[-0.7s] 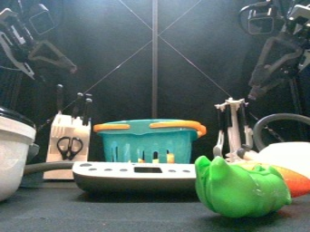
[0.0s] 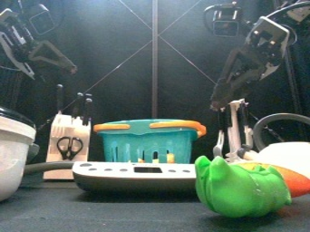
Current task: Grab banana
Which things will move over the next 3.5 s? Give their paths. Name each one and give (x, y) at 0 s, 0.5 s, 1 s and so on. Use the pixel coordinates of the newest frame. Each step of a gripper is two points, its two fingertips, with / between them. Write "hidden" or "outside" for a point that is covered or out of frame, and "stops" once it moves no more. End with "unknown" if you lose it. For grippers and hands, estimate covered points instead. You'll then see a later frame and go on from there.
left gripper: (75, 69)/(72, 72) (75, 70)/(72, 73) (75, 71)/(72, 74) (74, 72)/(72, 75) (74, 74)/(71, 76) (73, 76)/(71, 78) stops
right gripper: (212, 107)/(215, 108) (212, 121)/(216, 125) (211, 136)/(216, 141) (215, 149)/(222, 154) (222, 160)/(236, 165) (220, 175)/(242, 179) (223, 177)/(234, 180) (221, 160)/(227, 164)

